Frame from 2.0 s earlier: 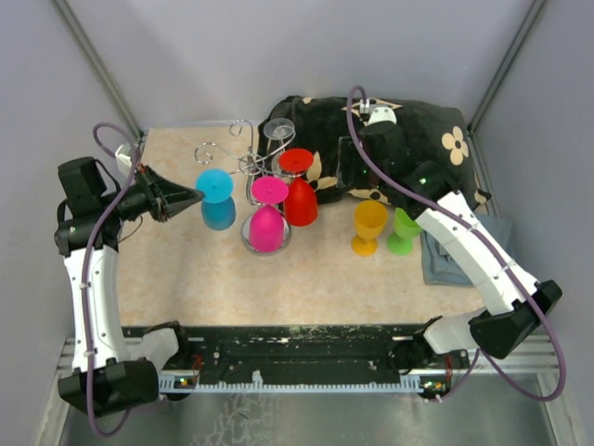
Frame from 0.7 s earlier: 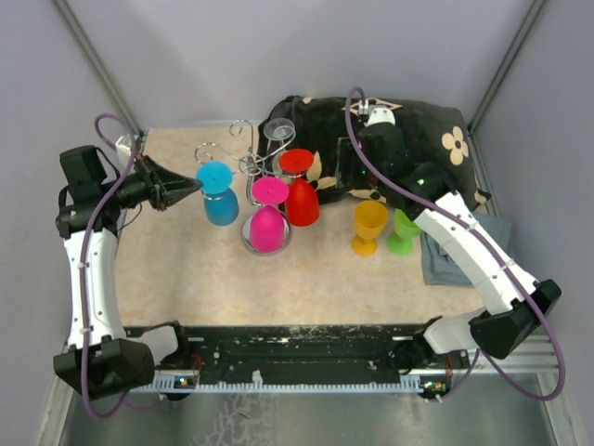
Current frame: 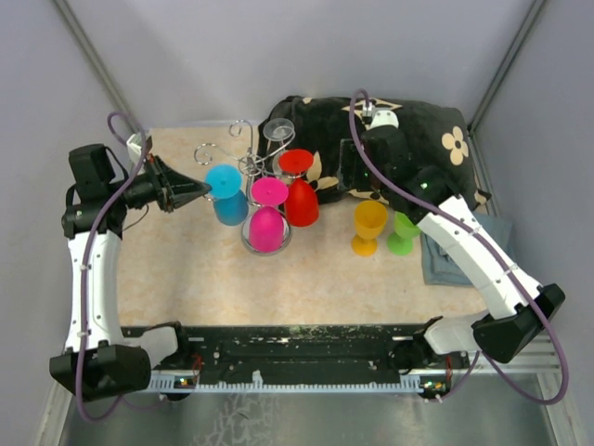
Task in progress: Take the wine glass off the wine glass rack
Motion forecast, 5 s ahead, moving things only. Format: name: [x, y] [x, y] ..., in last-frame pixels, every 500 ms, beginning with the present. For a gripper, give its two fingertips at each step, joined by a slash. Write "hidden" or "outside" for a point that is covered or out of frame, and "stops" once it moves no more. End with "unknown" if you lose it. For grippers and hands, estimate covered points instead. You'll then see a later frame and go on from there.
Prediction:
blue plastic wine glass: [228, 201] [229, 212] [227, 219] [201, 217] [152, 191] [117, 117] [164, 78] [275, 118] [306, 145] [324, 159] [341, 161]
robot's left gripper: [211, 187]/[211, 187] [213, 201]/[213, 201] [213, 214]/[213, 214] [201, 225]/[201, 225] [163, 208]/[163, 208] [136, 152]/[136, 152] [174, 131]/[174, 131] [254, 167]/[254, 167] [273, 187]/[273, 187] [289, 199]/[289, 199] [303, 200]/[303, 200]
robot's right gripper: [340, 173]/[366, 172] [340, 177]/[366, 176] [341, 177]/[366, 176] [338, 165]/[365, 162] [332, 152]/[358, 148] [320, 114]/[346, 110] [327, 95]/[353, 94] [328, 92]/[355, 89] [346, 124]/[371, 104] [324, 137]/[345, 123] [330, 156]/[331, 155]

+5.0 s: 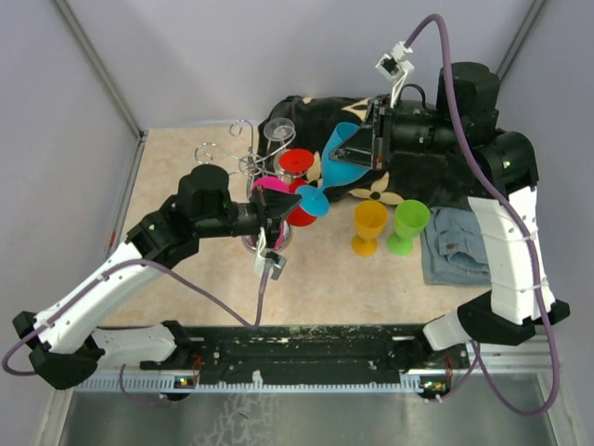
blue plastic wine glass: [339, 164] [370, 126] [455, 167] [465, 211] [424, 247] [415, 267] [409, 260] stops
robot's left gripper: [303, 200]/[303, 200] [301, 115]/[304, 144] outside [166, 22]/[208, 40] [163, 31]/[204, 45] [169, 27]/[208, 42] [175, 30]/[212, 44] [177, 30]/[212, 44] [178, 33]/[213, 47] [171, 35]/[207, 47] [166, 88]/[196, 91]
robot's right gripper: [329, 155]/[331, 154] [367, 113]/[368, 113] [439, 153]/[441, 153] [457, 196]/[458, 197] [414, 229]/[415, 230] [407, 250]/[408, 250] [402, 242]/[403, 242] [401, 246]/[412, 249] [406, 230]/[423, 236] [407, 184]/[427, 191] [343, 167]/[361, 174]

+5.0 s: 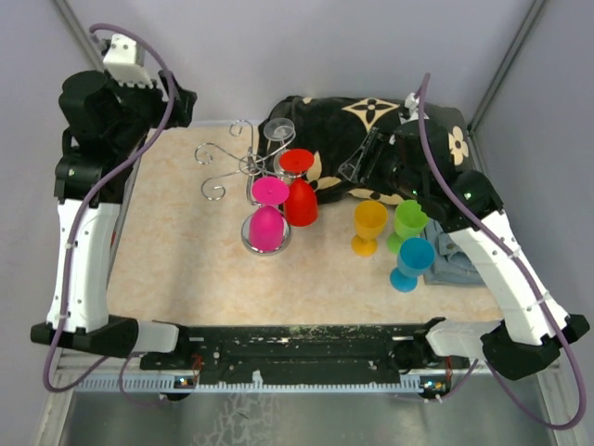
robot's left gripper: [167, 92]/[196, 94] [181, 109]/[207, 112] [187, 97]/[212, 100] [187, 95]/[212, 98] [195, 103]/[218, 103] [185, 119]/[194, 101] [181, 126]/[186, 104] stops
robot's right gripper: [342, 168]/[359, 174] [309, 183]/[322, 192] [299, 181]/[311, 191] [330, 125]/[343, 136] [303, 123]/[315, 133] [300, 104]/[309, 115] [292, 108]/[299, 117] [285, 117]/[292, 125] [282, 119]/[288, 126] stops

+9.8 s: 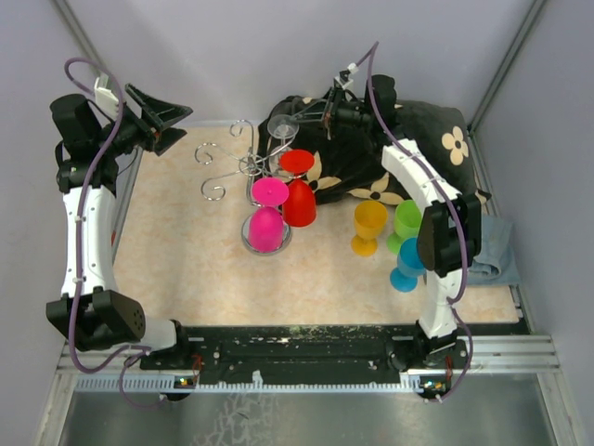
clear wine glass: [281, 151] [284, 151] [288, 150] [292, 149] [291, 153] [286, 155] [280, 155] [276, 148] [271, 145] [269, 125] [266, 106]
robot's left gripper: [185, 130]/[189, 109] [184, 130]/[189, 109] [184, 130]/[189, 109] [184, 130]/[189, 109] [184, 130]/[189, 109] [184, 130]/[189, 109] [184, 130]/[189, 109] [184, 130]/[189, 109] [184, 130]/[189, 109] [179, 127]/[184, 107] [167, 120]/[170, 101]
robot's right gripper: [291, 120]/[291, 121] [293, 121]/[293, 122] [297, 121]/[297, 122] [301, 119]/[301, 120] [300, 122]/[300, 123] [295, 123]/[295, 124] [287, 127]/[288, 128] [282, 117]/[282, 118] [276, 115]/[276, 116] [272, 98]/[272, 99] [276, 75]/[277, 76]

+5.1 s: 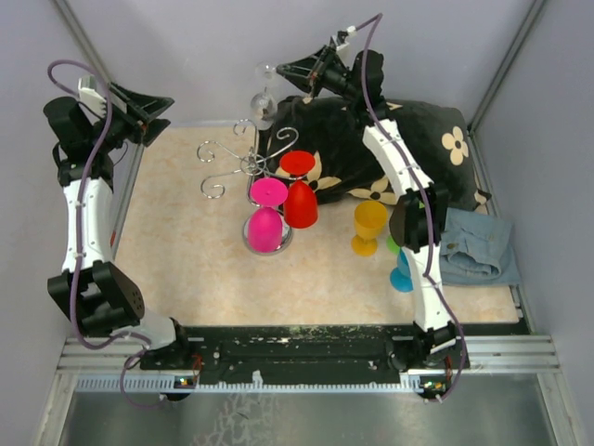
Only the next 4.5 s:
clear wine glass: [265, 99] [252, 86] [241, 75] [236, 76] [233, 77] [233, 77] [237, 76] [243, 70] [242, 69] [224, 60]
robot's left gripper: [168, 119]/[171, 100] [161, 110]/[163, 92] [156, 89]/[155, 74] [179, 90]/[175, 78] [196, 93]/[193, 82] [214, 91]/[210, 82] [218, 86]/[215, 81] [220, 76]/[219, 75] [220, 69]/[219, 69] [213, 66]/[213, 67]
robot's right gripper: [276, 70]/[276, 71] [277, 49]/[277, 50] [271, 45]/[271, 46] [265, 49]/[264, 50] [266, 52]/[265, 52] [267, 52]/[266, 53] [276, 52]/[275, 53] [286, 47]/[285, 47] [289, 48]/[288, 48] [304, 58]/[280, 68]

